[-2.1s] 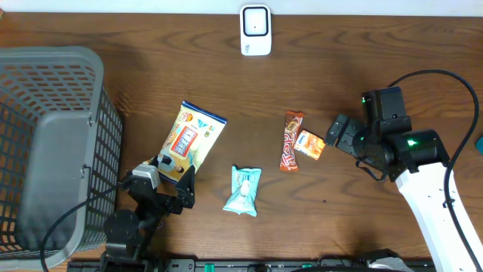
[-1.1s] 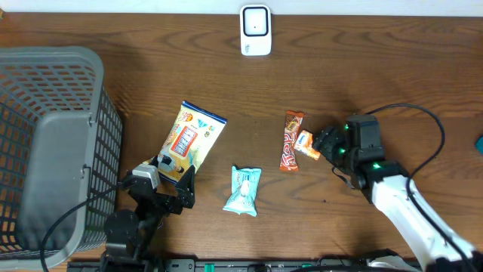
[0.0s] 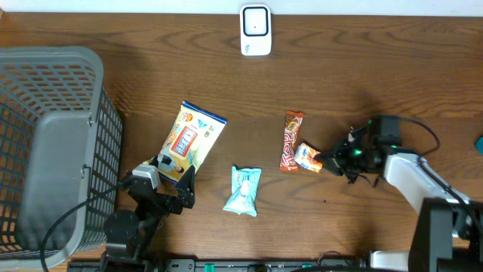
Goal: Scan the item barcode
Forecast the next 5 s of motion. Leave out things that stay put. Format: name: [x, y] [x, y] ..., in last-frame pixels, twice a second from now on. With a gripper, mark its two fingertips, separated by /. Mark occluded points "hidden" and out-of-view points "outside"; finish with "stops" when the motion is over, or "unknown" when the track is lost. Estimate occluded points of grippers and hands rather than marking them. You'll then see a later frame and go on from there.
small orange snack packet: [309, 157] [302, 187] [293, 188] [284, 182] [277, 167] [285, 95] [278, 44] [260, 10] [259, 11] hidden [476, 114]
right gripper: [314, 157]/[318, 161] [306, 184]/[309, 187] [297, 186]/[301, 189] [289, 180]/[293, 183] [281, 164]/[285, 168] [291, 96]/[294, 100] [284, 46]/[286, 50] [264, 10]/[267, 14] [284, 13]/[287, 17] [394, 30]/[398, 33] [461, 87]/[468, 90]

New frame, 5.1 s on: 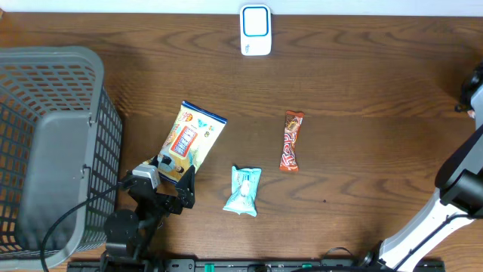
red candy bar: [291, 141] [291, 141] [291, 141] [291, 142] [293, 144] [299, 148] [299, 152] [299, 152] [299, 152] [299, 152] [288, 148]
right gripper: [469, 104]/[477, 107] [448, 47]/[456, 54] [282, 98]/[296, 106] [278, 132]/[303, 129] [279, 139]/[304, 136] [283, 136]/[307, 133] [284, 164]/[308, 161] [282, 137]/[306, 136] [300, 128]/[319, 132] [298, 134]/[313, 139] [279, 127]/[296, 125]

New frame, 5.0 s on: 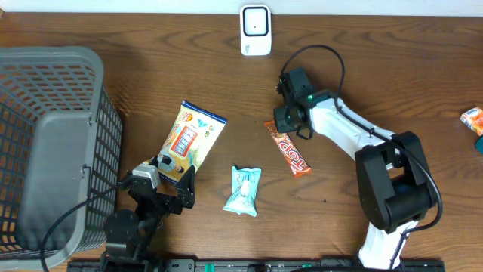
red candy bar: [288, 148] [288, 148] [290, 148] [296, 155] [273, 173] [278, 162] [282, 151] [288, 142] [297, 138] [296, 138] [294, 139]
right gripper: [279, 127]/[296, 125] [277, 148]/[293, 141] [278, 167]/[294, 155] [286, 176]/[299, 164] [274, 178]/[282, 171] [279, 167]/[287, 162] [284, 156]/[291, 153] [291, 144]/[297, 144] [299, 131]/[305, 135] [293, 131]/[302, 135] [278, 136]/[294, 140]

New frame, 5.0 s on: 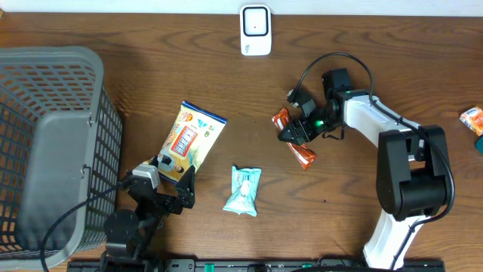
red candy bar: [294, 139] [294, 139] [293, 141] [297, 142] [296, 144] [298, 142] [286, 138] [266, 136] [262, 135] [264, 117] [263, 102]
right gripper: [278, 136]/[294, 140] [285, 131]/[295, 135] [286, 132]/[294, 134] [283, 131]/[293, 131] [274, 136]/[290, 135] [284, 136]/[294, 136] [276, 132]/[282, 132] [257, 127]/[262, 127] [252, 125]/[257, 125] [253, 109]/[258, 111] [249, 79]/[254, 81]

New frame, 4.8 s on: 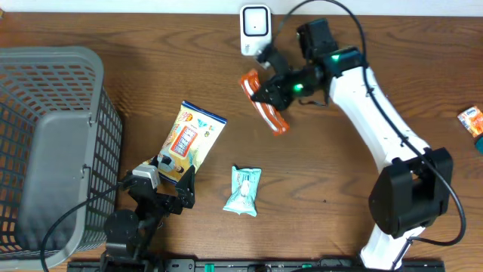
red candy bar: [263, 102] hidden hidden hidden hidden [462, 110] [455, 109] [445, 107] hidden [445, 107] [445, 107]
right gripper: [251, 97]/[257, 99] [246, 52]/[251, 53] [240, 6]/[244, 8] [242, 4]/[247, 6] outside [460, 96]/[466, 98] [426, 62]/[436, 70] [381, 15]/[395, 32] [289, 33]/[317, 62] [260, 71]/[283, 91] [240, 123]/[266, 128]

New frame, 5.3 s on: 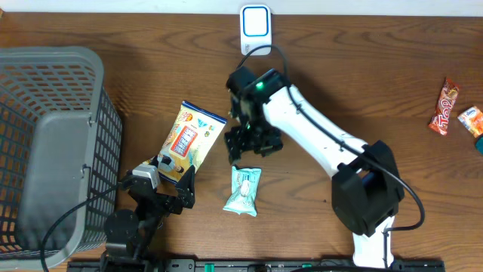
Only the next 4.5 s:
light teal wipes packet: [244, 190] [248, 186] [267, 167] [274, 155] [263, 160] [251, 166] [241, 166] [241, 162] [248, 158] [264, 148]
right gripper: [232, 159]/[263, 153] [233, 186]/[259, 178] [253, 169]/[269, 162] [253, 150]/[270, 147] [248, 157]/[261, 154] [243, 165]/[252, 162] [237, 166]/[243, 164] [237, 158]/[243, 160] [244, 152]/[250, 155] [261, 144]/[266, 147]

